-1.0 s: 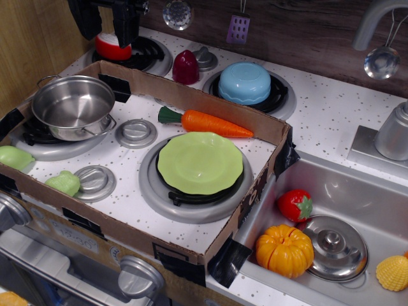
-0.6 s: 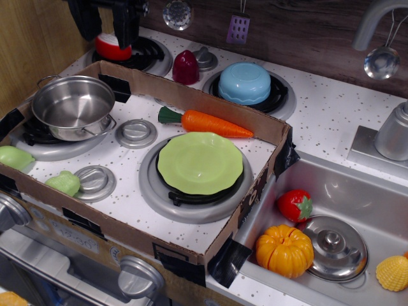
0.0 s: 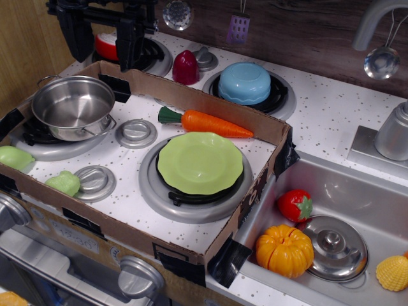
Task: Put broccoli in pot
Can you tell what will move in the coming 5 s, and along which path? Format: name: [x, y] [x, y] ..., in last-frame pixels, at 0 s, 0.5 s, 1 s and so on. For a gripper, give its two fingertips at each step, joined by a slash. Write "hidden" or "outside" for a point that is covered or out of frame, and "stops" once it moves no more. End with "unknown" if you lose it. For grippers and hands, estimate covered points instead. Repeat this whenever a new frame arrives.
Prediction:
light green toy broccoli: [64, 184] [64, 184] [64, 184] [64, 184] [64, 184] [64, 184] [64, 184] [60, 183] [56, 180] [55, 133] [62, 55]
black robot gripper: [81, 61]/[124, 71] [83, 111]/[128, 122] [78, 145]/[117, 156] [63, 152]/[101, 161] [43, 168]/[79, 177] [40, 174]/[74, 183] [45, 180]/[76, 191] [42, 183]/[75, 195] [40, 182]/[71, 195] [40, 134]/[70, 147] [52, 58]/[78, 70]

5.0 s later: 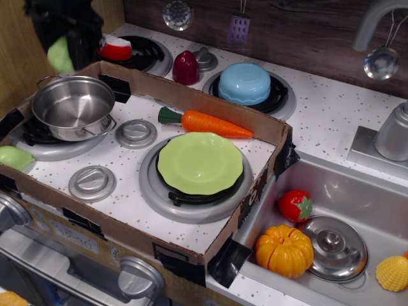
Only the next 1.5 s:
light green toy broccoli: [62, 55] [54, 75] [87, 116] [87, 116]
black robot gripper: [52, 58]/[78, 70] [38, 72]/[65, 82] [35, 70]/[69, 86] [38, 71]/[72, 86]

